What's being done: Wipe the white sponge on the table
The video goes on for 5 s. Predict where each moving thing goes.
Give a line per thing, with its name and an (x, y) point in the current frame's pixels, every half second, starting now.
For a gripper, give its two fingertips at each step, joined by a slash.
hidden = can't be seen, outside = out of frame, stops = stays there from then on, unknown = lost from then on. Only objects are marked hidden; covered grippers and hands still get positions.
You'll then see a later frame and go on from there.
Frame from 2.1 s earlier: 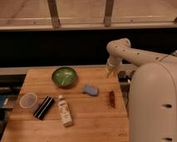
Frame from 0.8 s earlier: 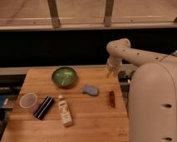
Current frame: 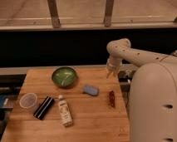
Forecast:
blue-gray sponge: (91, 90) (91, 90) (91, 90) (91, 90) (91, 90) (91, 90) (91, 90) (91, 90) (90, 91) (90, 91) (95, 91)
robot's right gripper: (106, 77)/(114, 75) (97, 77)/(105, 74) (93, 80)/(100, 77) (94, 80)/(99, 78) (93, 85)/(104, 82) (91, 88)/(105, 84) (91, 89)/(104, 86) (90, 91)/(103, 87) (93, 91)/(99, 90) (94, 90)/(95, 90) (97, 89)/(98, 89)

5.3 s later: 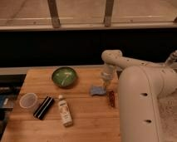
blue-gray sponge: (98, 91) (94, 88) (90, 85) (88, 93) (96, 95) (99, 89) (94, 88) (89, 91) (90, 94) (90, 91) (90, 88)
robot's right gripper: (104, 88)/(105, 88) (105, 83)/(105, 83) (94, 82)/(95, 82) (91, 88)/(92, 88) (103, 92)/(104, 91) (106, 85)/(107, 85) (97, 82)/(98, 82) (92, 87)/(93, 86) (100, 91)/(101, 91) (104, 87)/(105, 87) (94, 83)/(95, 83)

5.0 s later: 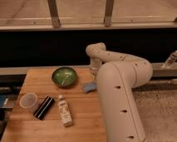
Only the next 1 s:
blue-gray sponge: (90, 88) (89, 94) (94, 92)
robot's right gripper: (94, 83)/(95, 83) (90, 90)/(94, 87) (93, 90)/(106, 84)

